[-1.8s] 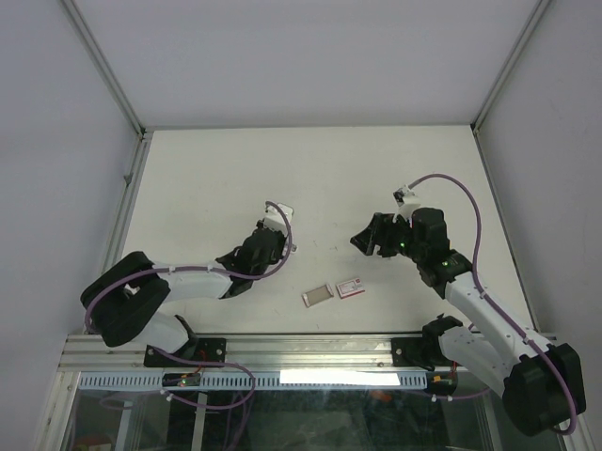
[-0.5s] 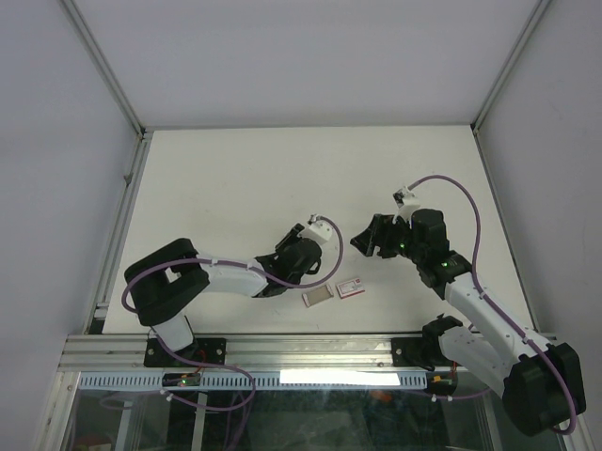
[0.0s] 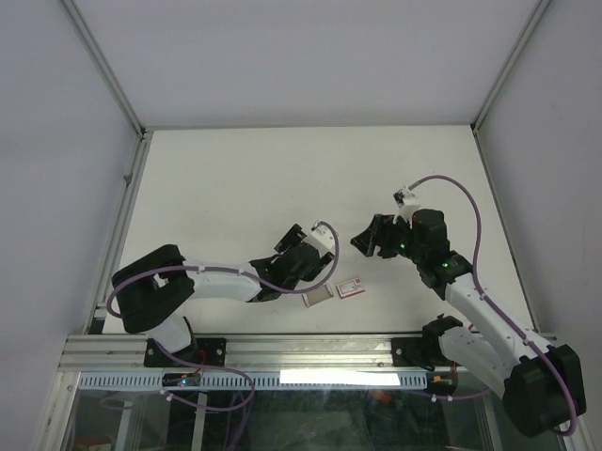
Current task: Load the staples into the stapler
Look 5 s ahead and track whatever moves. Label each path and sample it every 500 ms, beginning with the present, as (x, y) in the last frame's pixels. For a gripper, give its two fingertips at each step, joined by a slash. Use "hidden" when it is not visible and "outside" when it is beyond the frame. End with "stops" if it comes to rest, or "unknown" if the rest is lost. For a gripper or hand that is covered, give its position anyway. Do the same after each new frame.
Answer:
robot's left gripper: (294, 239)/(315, 256) (279, 221)/(307, 235) (273, 236)/(295, 235) (276, 245)/(297, 243) (278, 245)/(299, 243) (279, 253)/(298, 249) (283, 255)/(300, 250) (286, 255)/(302, 250) stops
robot's right gripper: (352, 240)/(370, 238) (343, 241)/(360, 238) (316, 244)/(330, 245) (304, 246)/(316, 249) (299, 245)/(310, 249) (304, 252)/(309, 254) (300, 253)/(306, 256) (297, 253)/(304, 256) stops

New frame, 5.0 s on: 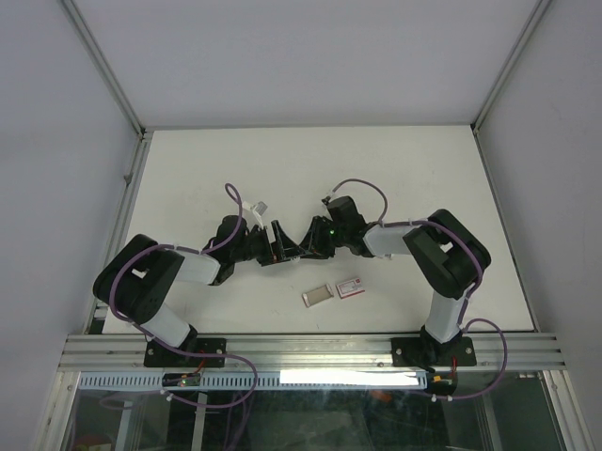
robot's left gripper: (289, 256)/(305, 251) (285, 247)/(302, 244) (276, 240)/(296, 239) (285, 245)/(296, 245) (270, 247)/(294, 245) (266, 238)/(288, 233) (279, 252)/(298, 247) (289, 261)/(309, 257) (255, 237)/(275, 227) (255, 236)/(275, 227) (268, 246)/(284, 236)
robot's right gripper: (296, 253)/(300, 255) (300, 251)/(309, 254) (311, 253)/(321, 257) (310, 251)/(320, 253) (291, 257)/(308, 254) (284, 252)/(303, 250) (301, 241)/(321, 242) (304, 244)/(324, 244) (286, 251)/(305, 248) (291, 257)/(301, 255) (301, 259)/(306, 257)

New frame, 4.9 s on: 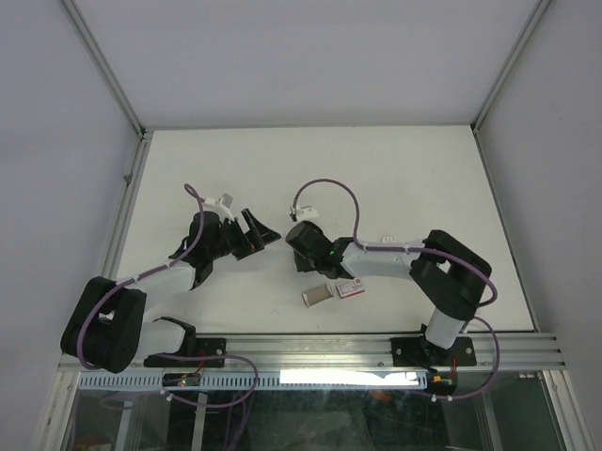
robot's left gripper: (263, 245)/(279, 235) (287, 244)/(299, 235) (298, 245)/(303, 242) (299, 242)/(303, 239) (304, 240)/(306, 239) (306, 244)/(307, 246) (303, 244)/(308, 247) (303, 243)/(307, 245) (304, 244)/(307, 245) stops
robot's right gripper: (299, 259)/(304, 257) (297, 253)/(301, 250) (298, 254)/(302, 250) (293, 259)/(314, 242) (297, 268)/(308, 255) (293, 264)/(295, 260) (295, 264)/(298, 261) (298, 266)/(302, 262) (299, 269)/(302, 266) stops

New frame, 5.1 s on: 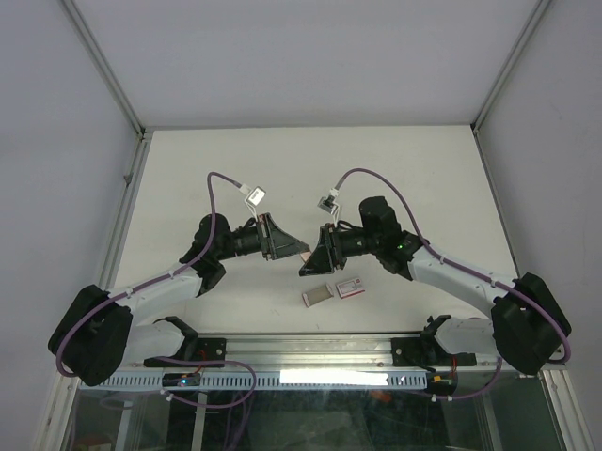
small pink stapler: (306, 255) (307, 254) (306, 252) (306, 251) (307, 250) (307, 250) (352, 230) hidden hidden (406, 253) (406, 253)
robot's left gripper: (307, 245)/(309, 246) (308, 244)/(310, 245) (307, 242)/(309, 243) (306, 240)/(308, 240) (306, 239)/(308, 239) (306, 239)/(308, 239) (265, 221)/(279, 216) (233, 222)/(255, 211) (222, 226)/(246, 213) (195, 222)/(218, 205) (158, 235)/(183, 216)
robot's right gripper: (299, 272)/(302, 268) (299, 270)/(301, 268) (297, 271)/(303, 266) (302, 268)/(304, 266) (303, 259)/(310, 255) (306, 260)/(307, 259) (346, 240)/(352, 241) (405, 248)/(412, 251) (406, 254)/(414, 257) (398, 238)/(424, 248) (425, 218)/(450, 231)

